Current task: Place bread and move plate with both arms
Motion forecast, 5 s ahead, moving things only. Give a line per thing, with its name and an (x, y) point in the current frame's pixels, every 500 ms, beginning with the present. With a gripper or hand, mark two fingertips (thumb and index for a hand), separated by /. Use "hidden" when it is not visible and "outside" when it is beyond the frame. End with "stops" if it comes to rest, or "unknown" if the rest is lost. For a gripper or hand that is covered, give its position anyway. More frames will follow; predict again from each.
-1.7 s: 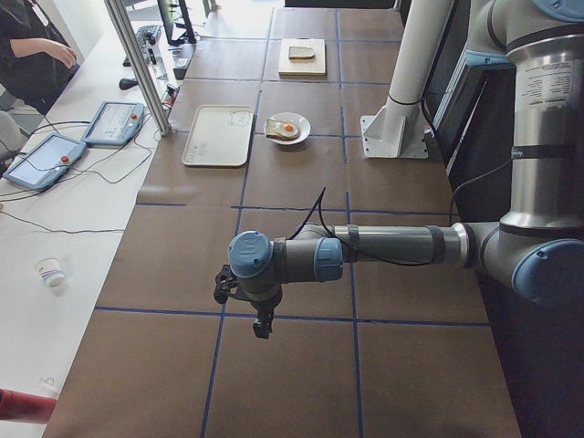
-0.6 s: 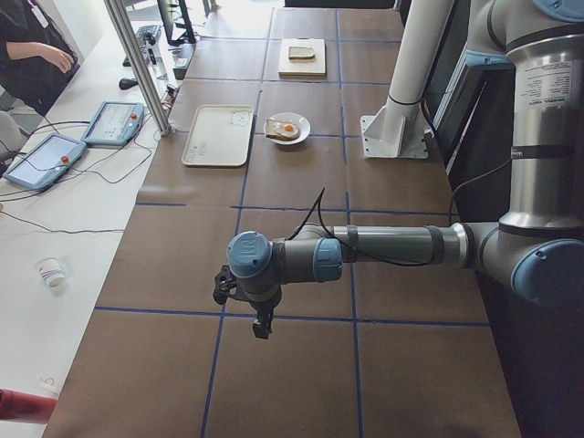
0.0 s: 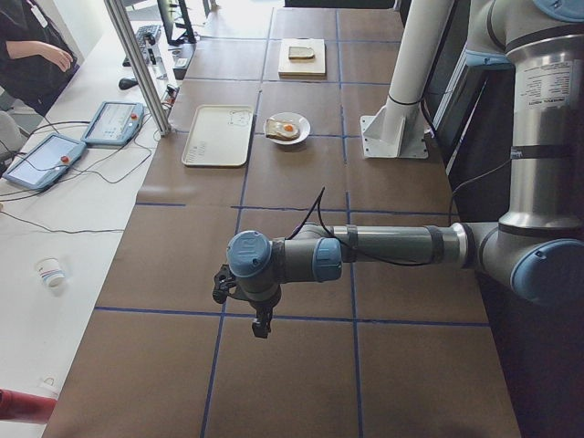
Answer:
person's hand: (68, 56)/(70, 65) (67, 55)/(69, 64) (67, 55)/(69, 64) (69, 54)/(71, 63) (68, 52)/(71, 61) (65, 46)/(68, 55) (62, 41)/(64, 49) (64, 47)/(66, 56) (66, 56)/(68, 64) (63, 61)/(64, 69) (58, 65)/(58, 72)
robot's right gripper: (291, 3)/outside (289, 8)/(290, 3) (292, 26)/(294, 22) (297, 40)/(299, 35) (299, 47)/(301, 42) (299, 50)/(300, 46) stops

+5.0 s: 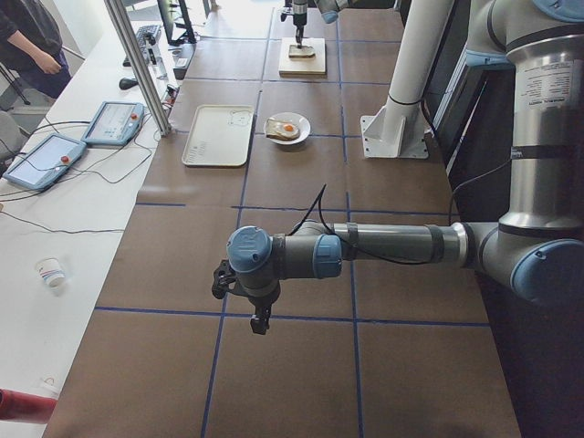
plain bread slice: (302, 51) (299, 51) (296, 51) (283, 55) (270, 59) (270, 76) (280, 105) (287, 124) stops
robot's left gripper: (267, 327)/(275, 294) (266, 327)/(275, 293) (266, 327)/(274, 293) (266, 326)/(274, 293) (265, 322)/(274, 290) (265, 322)/(274, 289) (265, 323)/(274, 290) (266, 323)/(274, 290) (264, 320)/(272, 287) (246, 285)/(260, 255) (235, 232)/(247, 206)
robot's right gripper: (299, 50)/(300, 49) (297, 49)/(297, 48) (294, 45)/(295, 45) (288, 37)/(288, 37) (268, 39)/(268, 39) (269, 76)/(269, 77) (284, 107)/(284, 107) (286, 116)/(286, 116) (281, 111)/(282, 111) (265, 83)/(269, 84) (250, 52)/(253, 51)

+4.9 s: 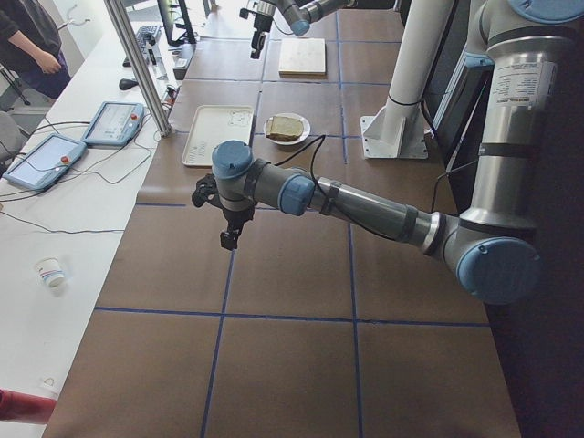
robot's left gripper: (235, 245)/(249, 219) (244, 199)/(251, 175) (259, 177)/(261, 154) (281, 152)/(279, 133) (289, 145)/(287, 135) (288, 148)/(286, 138) (291, 148)/(288, 139) (293, 148)/(291, 139) (295, 145)/(293, 137) (295, 140)/(294, 137) (294, 125)/(294, 124)
robot's right gripper: (252, 57)/(256, 57) (252, 43)/(254, 39) (262, 36)/(262, 30) (277, 30)/(274, 23) (279, 23)/(277, 16) stops

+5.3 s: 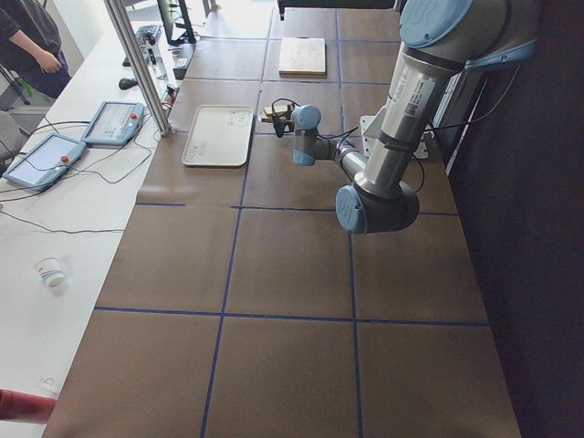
plain bread slice: (280, 110) (259, 105) (240, 105) (227, 118) (221, 124) (218, 126) stops
round white plate: (283, 116) (262, 112) (243, 114) (231, 128) (223, 134) (219, 135) stops
toast with fried egg: (277, 117) (256, 114) (238, 115) (226, 127) (220, 133) (216, 135) stops
robot's left gripper: (291, 122)/(291, 121) (278, 115)/(278, 114) (255, 118)/(255, 117) (245, 129)/(244, 128) (240, 131)/(239, 130) (232, 135)/(227, 130) (234, 152)/(223, 135) (240, 157)/(229, 137) (241, 173)/(236, 153) (242, 212)/(246, 192) (239, 288)/(249, 259)

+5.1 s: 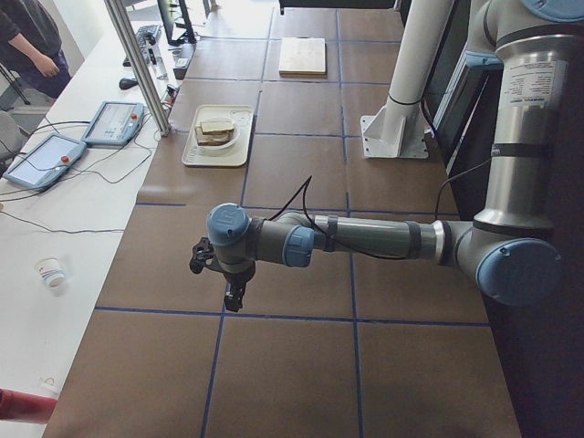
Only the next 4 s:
robot's left gripper: (240, 305)/(251, 275) (246, 327)/(255, 295) (257, 325)/(264, 291) (265, 328)/(271, 295) stops
robot's right gripper: (282, 16)/(282, 10) (282, 14)/(282, 8) (282, 13)/(282, 7) (282, 11)/(282, 5) (285, 2)/outside (292, 1)/outside stops

